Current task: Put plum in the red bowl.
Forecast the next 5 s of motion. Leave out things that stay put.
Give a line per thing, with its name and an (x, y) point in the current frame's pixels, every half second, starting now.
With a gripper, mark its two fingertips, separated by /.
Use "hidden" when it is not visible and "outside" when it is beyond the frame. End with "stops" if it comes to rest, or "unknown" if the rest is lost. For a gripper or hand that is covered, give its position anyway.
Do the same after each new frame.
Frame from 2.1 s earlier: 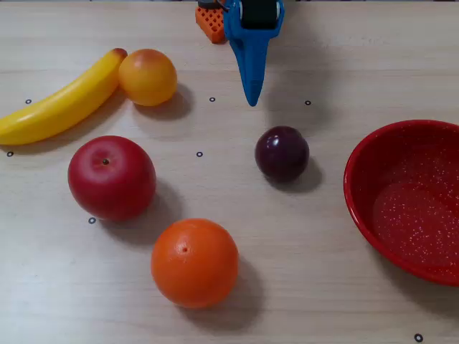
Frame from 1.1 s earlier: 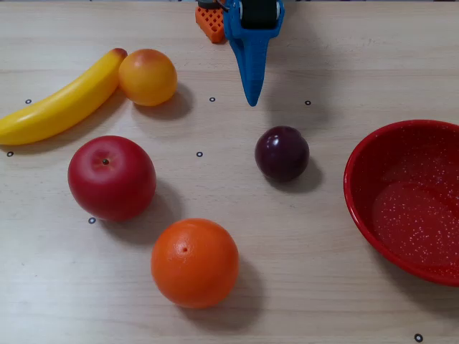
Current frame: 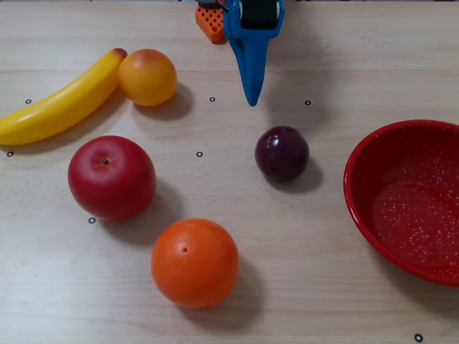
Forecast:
blue robot gripper: (251, 100)/(253, 105) (251, 100)/(253, 105) (246, 104)/(248, 107) (245, 78)/(248, 80) (248, 74)/(253, 77) (261, 91)/(270, 104) (283, 104)/(305, 151) (276, 103)/(305, 163) (271, 104)/(303, 170) (269, 110)/(299, 180) (267, 117)/(296, 190)

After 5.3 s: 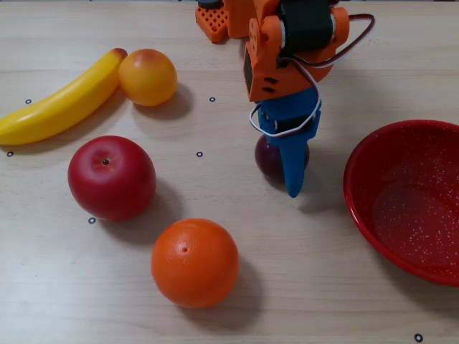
dark purple plum: (282, 153) (282, 153) (282, 153) (282, 153) (281, 152) (282, 142) (302, 121) (364, 101) (434, 120) (457, 176) (448, 208)
blue robot gripper: (265, 121)/(293, 196) (267, 126)/(292, 198) (268, 128)/(293, 199) (269, 128)/(294, 198) (269, 127)/(293, 195) (271, 122)/(292, 179) (285, 104)/(320, 161) (336, 97)/(395, 140) (402, 130)/(458, 151) (427, 185)/(458, 193) (419, 190)/(458, 200)

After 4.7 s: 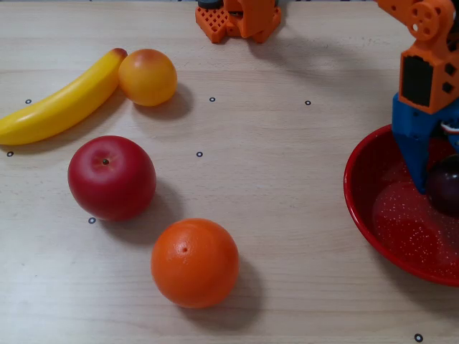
dark purple plum: (455, 185) (443, 223) (458, 214) (455, 215) (449, 220) stops
blue robot gripper: (422, 193)/(458, 201) (417, 188)/(458, 200) (415, 173)/(458, 183) (404, 123)/(423, 129) (354, 81)/(363, 81) (275, 47)/(279, 47) (246, 46)/(249, 47) (240, 74)/(242, 76) (241, 97)/(242, 100) (241, 101)/(241, 106) (241, 101)/(241, 106)

